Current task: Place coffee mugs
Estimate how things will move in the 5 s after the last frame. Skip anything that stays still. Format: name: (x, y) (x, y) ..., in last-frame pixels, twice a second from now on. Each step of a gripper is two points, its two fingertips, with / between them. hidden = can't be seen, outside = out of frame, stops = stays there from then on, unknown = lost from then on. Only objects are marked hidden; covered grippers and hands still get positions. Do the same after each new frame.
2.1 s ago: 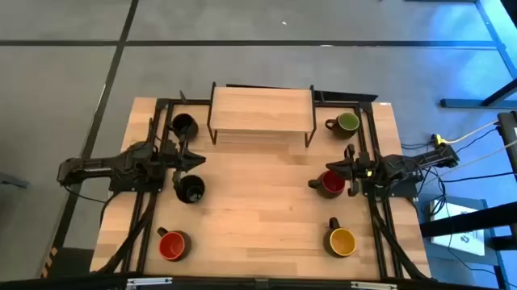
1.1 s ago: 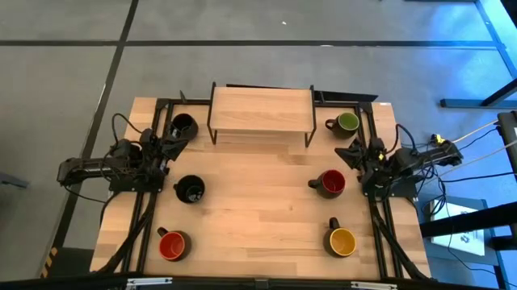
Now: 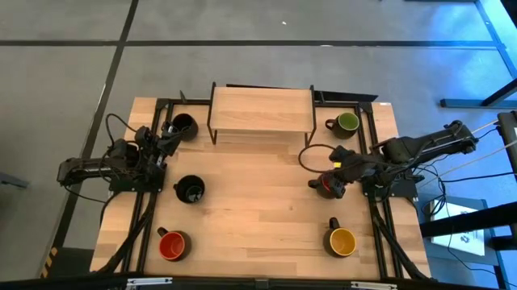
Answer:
dark mug with crimson interior: (330, 184) (330, 184) (330, 184) (329, 185) (329, 187) (318, 186) (311, 183) (308, 182) stops
robot's right gripper: (326, 179)/(326, 178) (342, 176)/(349, 173) (338, 178)/(348, 173) (337, 182)/(343, 179) (338, 179)/(338, 179) (318, 173)/(318, 173) (306, 172)/(306, 172) (304, 170)/(303, 169) (303, 168)/(304, 161) (314, 195)/(320, 190) (311, 198)/(322, 193)

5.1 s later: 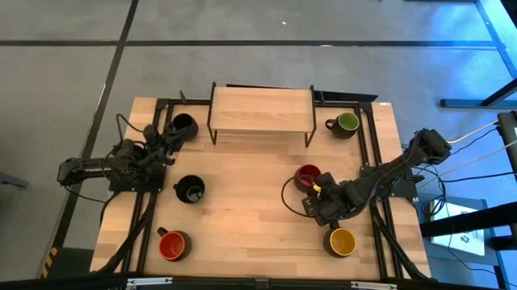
dark mug with crimson interior: (308, 180) (308, 180) (307, 180) (305, 179) (300, 177) (296, 152) (296, 117) (297, 94) (301, 92) stops
robot's right gripper: (310, 197)/(320, 193) (306, 197)/(314, 194) (308, 195)/(309, 194) (308, 196)/(310, 195) (302, 195)/(304, 194) (290, 168)/(292, 167) (288, 131)/(290, 130) (295, 109)/(298, 108) (300, 104)/(302, 104) stops

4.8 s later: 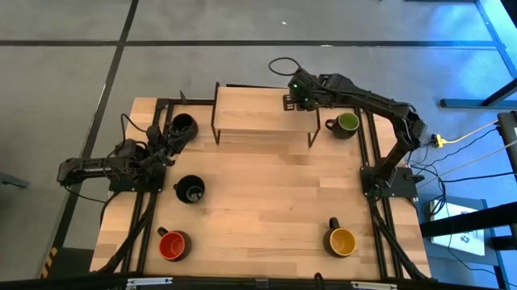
robot's left gripper: (193, 133)/(193, 134) (193, 133)/(193, 134) (193, 133)/(193, 134) (193, 133)/(193, 134) (199, 142)/(198, 145) (198, 138)/(197, 145) (221, 129)/(222, 136) (222, 154)/(223, 161) (216, 137)/(219, 143) (193, 115)/(199, 120) (184, 118)/(189, 123)
robot's right gripper: (301, 104)/(304, 104) (299, 104)/(306, 104) (304, 102)/(312, 102) (300, 115)/(307, 112) (293, 157)/(299, 150) (288, 179)/(293, 173) (288, 194)/(292, 186) (299, 208)/(302, 199) (306, 211)/(309, 202) (309, 207)/(313, 198) (309, 207)/(313, 199)

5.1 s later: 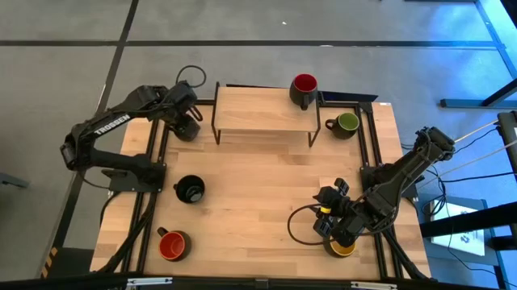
black mug: (184, 127) (185, 127) (185, 127) (185, 127) (182, 127) (180, 126) (195, 143) (222, 166) (239, 182) (245, 190) (247, 192)
robot's left gripper: (183, 120)/(189, 125) (186, 121)/(190, 125) (188, 124)/(193, 128) (188, 132)/(193, 136) (190, 136)/(192, 137) (186, 137)/(186, 137) (200, 153)/(200, 154) (225, 179)/(225, 180) (245, 194)/(245, 195) (250, 199)/(250, 199) (248, 207)/(248, 207)

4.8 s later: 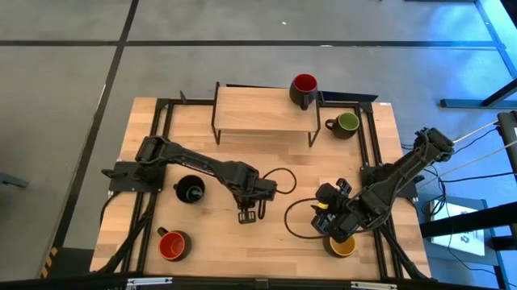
black mug: (246, 192) (247, 193) (247, 193) (247, 193) (247, 193) (247, 193) (247, 193) (248, 193) (250, 198) stops
robot's left gripper: (248, 205)/(248, 206) (249, 205)/(249, 206) (252, 204)/(253, 206) (253, 199)/(254, 203) (255, 192)/(255, 199) (235, 167)/(237, 174) (231, 165)/(233, 171) (231, 174)/(233, 180) (231, 196)/(232, 202) (234, 213)/(234, 219) (236, 216)/(235, 223)
robot's right gripper: (312, 206)/(317, 198) (312, 206)/(317, 198) (312, 206)/(317, 198) (310, 208)/(315, 200) (309, 210)/(313, 202) (308, 211)/(312, 202) (308, 209)/(312, 200) (308, 209)/(312, 200) (308, 208)/(312, 199) (307, 207)/(311, 199) (303, 215)/(308, 208)

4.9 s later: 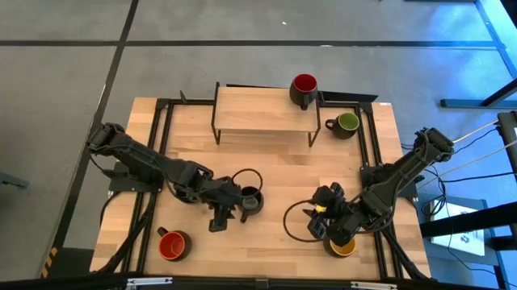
black mug: (250, 201) (250, 201) (250, 201) (250, 201) (250, 201) (249, 198) (250, 193) (251, 192) (251, 191) (250, 190) (239, 193)
robot's left gripper: (235, 212)/(234, 220) (236, 222)/(238, 229) (242, 227)/(247, 232) (243, 218)/(249, 223) (245, 217)/(251, 221) (245, 218)/(251, 222) (243, 215)/(249, 219) (242, 216)/(247, 220) (246, 207)/(251, 211) (248, 206)/(250, 207) (255, 208)/(256, 209)
robot's right gripper: (304, 211)/(308, 204) (308, 228)/(312, 220) (333, 236)/(335, 227) stops

